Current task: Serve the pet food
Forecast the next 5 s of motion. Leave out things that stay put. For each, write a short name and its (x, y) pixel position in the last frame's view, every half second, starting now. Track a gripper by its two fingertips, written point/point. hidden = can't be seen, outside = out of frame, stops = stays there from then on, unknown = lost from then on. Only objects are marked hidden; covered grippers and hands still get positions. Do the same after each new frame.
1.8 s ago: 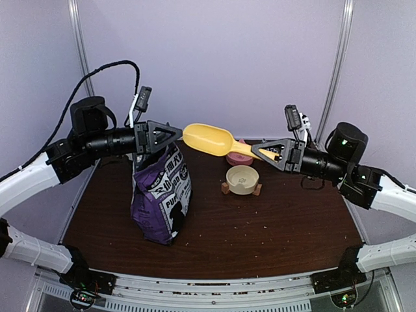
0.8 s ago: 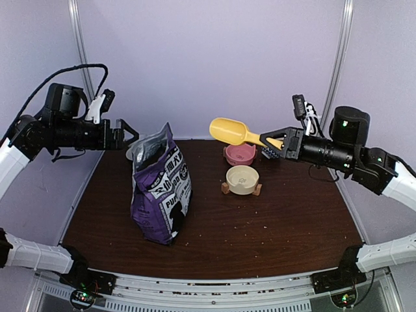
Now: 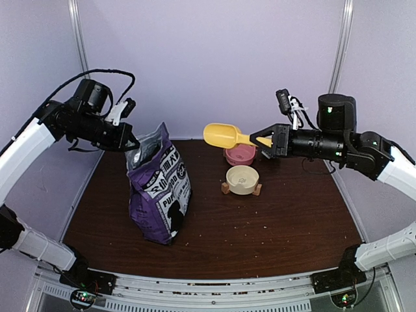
yellow plastic scoop: (231, 136) (226, 140) (224, 160) (207, 178) (195, 191) (188, 201) (181, 205) (177, 211) (187, 205) (201, 192) (207, 183)
purple pet food bag: (159, 189) (127, 186) (141, 196) (150, 200) (153, 203) (157, 208) (159, 211) (160, 211) (160, 206) (159, 205) (158, 203)
robot's left gripper: (138, 146)/(138, 146) (116, 140)/(116, 140) (168, 173)/(168, 173) (171, 173)/(171, 173) (181, 181)/(181, 181) (174, 172)/(174, 172) (190, 177)/(190, 177) (192, 180)/(192, 180) (183, 172)/(183, 172) (173, 167)/(173, 167) (169, 163)/(169, 163)
robot's right gripper: (251, 138)/(255, 138) (243, 142)/(248, 142) (244, 161)/(248, 160) (228, 181)/(232, 179) (194, 189)/(200, 187) (200, 201)/(207, 199) (187, 205)/(193, 204) (183, 214)/(188, 214) (199, 201)/(203, 203) (226, 183)/(229, 188) (233, 180)/(234, 184)

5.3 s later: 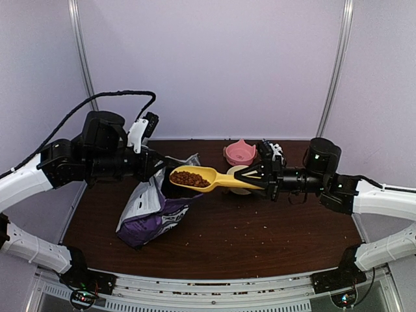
yellow plastic scoop: (207, 180) (208, 173) (243, 141) (266, 155) (268, 174) (267, 171) (267, 168) (265, 165) (261, 154) (245, 144) (197, 181)
robot's left gripper: (167, 161)/(167, 161) (167, 161)/(167, 161) (160, 156)/(160, 156) (157, 156)/(157, 156) (157, 156)/(157, 156) (157, 156)/(157, 156) (157, 157)/(157, 157) (157, 157)/(157, 157) (158, 157)/(158, 157) (162, 158)/(162, 158) (167, 161)/(167, 161)
robot's right gripper: (235, 176)/(235, 181) (239, 170)/(238, 176) (273, 141)/(271, 146) (283, 158)/(283, 163) (281, 174)/(282, 179) (279, 169)/(281, 173) (277, 163)/(281, 167) (273, 161)/(278, 163) (272, 157)/(278, 156) (264, 135)/(267, 135) (200, 177)/(206, 175)

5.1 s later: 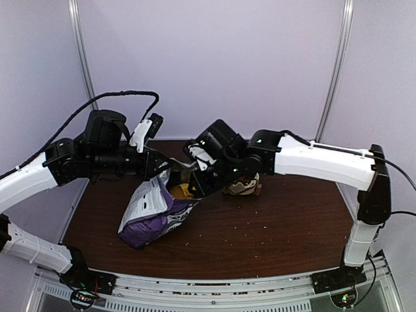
yellow plastic scoop: (183, 191) (178, 199) (175, 205) (194, 188) (200, 176) (208, 159) (224, 144) (243, 158) (261, 172) (264, 172) (266, 171)
purple pet food bag: (159, 204) (156, 206) (154, 208) (154, 204) (153, 201) (154, 200) stops
robot's left gripper: (172, 163)/(172, 163) (180, 172)/(180, 172) (175, 170)/(175, 170) (168, 166)/(168, 166) (162, 161)/(162, 161) (157, 159)/(157, 159) stops
robot's right gripper: (192, 189)/(197, 186) (175, 208)/(180, 207) (183, 201)/(187, 203) (215, 181)/(216, 186) (228, 171)/(228, 177) (236, 159)/(234, 165) (256, 142)/(254, 148) (276, 151)/(275, 156) (276, 169)/(278, 174) (276, 169)/(278, 174) (278, 167)/(280, 171)

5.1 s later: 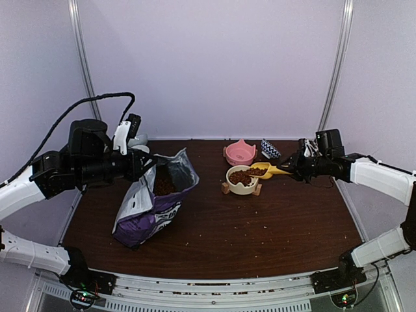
yellow plastic scoop: (267, 170) (269, 165) (265, 164) (267, 161) (244, 165) (208, 182) (183, 204) (178, 211) (195, 198) (201, 187) (206, 176)
purple pet food bag: (154, 198) (154, 198) (154, 198) (154, 198) (158, 201) (162, 205) (162, 208) (161, 209) (162, 206) stops
robot's left gripper: (156, 160)/(156, 160) (156, 160)/(156, 160) (156, 160)/(156, 160) (156, 160)/(156, 160) (173, 164)/(173, 164) (179, 171)/(179, 171) (186, 178)/(186, 178) (184, 176)/(184, 176) (176, 169)/(176, 169) (170, 164)/(170, 164) (167, 162)/(167, 162)
robot's right gripper: (278, 166)/(281, 169) (281, 162)/(284, 164) (273, 160)/(278, 161) (274, 159)/(279, 159) (277, 148)/(280, 148) (223, 177)/(228, 176) (185, 213)/(190, 211) (183, 215)/(188, 215) (212, 195)/(215, 198) (234, 180)/(234, 185) (241, 171)/(239, 177)

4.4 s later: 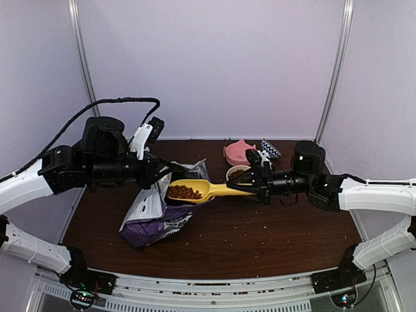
yellow plastic scoop: (200, 190) (205, 179) (214, 161) (243, 128) (257, 133) (258, 140) (258, 143) (261, 142) (263, 143) (261, 142) (260, 137)
robot's left gripper: (173, 166)/(173, 166) (168, 162)/(168, 162) (166, 161)/(166, 161) (164, 160)/(164, 160) stops
robot's right gripper: (228, 185)/(228, 190) (239, 176)/(238, 181) (243, 157)/(241, 163) (272, 124)/(271, 130) (276, 136)/(276, 141) (271, 136)/(272, 141) (269, 140)/(271, 144) (270, 138)/(273, 141) (269, 138)/(273, 141) (266, 136)/(270, 138) (266, 137)/(271, 138)

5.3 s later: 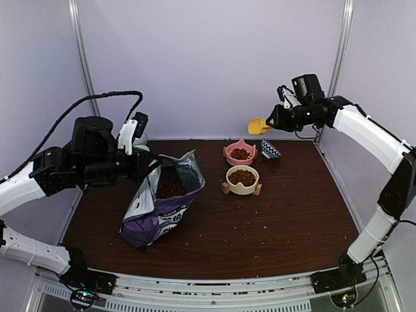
yellow plastic scoop: (260, 126) (228, 144) (194, 186) (176, 201) (169, 210) (180, 203) (197, 191) (207, 180) (214, 167) (236, 149) (259, 140)
purple pet food bag: (161, 200) (161, 200) (162, 203) (162, 207) (159, 208) (160, 207) (163, 206) (164, 204) (164, 203) stops
robot's left gripper: (161, 160)/(161, 160) (161, 160)/(161, 160) (171, 164)/(171, 164) (179, 168)/(179, 168) (177, 171)/(177, 171) (174, 167)/(174, 167) (173, 167)/(173, 167) (171, 163)/(171, 163) (170, 162)/(170, 162) (168, 161)/(168, 161) (163, 159)/(163, 159)
robot's right gripper: (267, 123)/(272, 124) (252, 141)/(255, 141) (207, 180)/(212, 178) (180, 201)/(186, 200) (172, 213)/(177, 213) (197, 199)/(200, 202) (223, 182)/(224, 187) (237, 178)/(236, 183) (244, 169)/(242, 175) (264, 149)/(262, 154) (281, 140)/(281, 145)

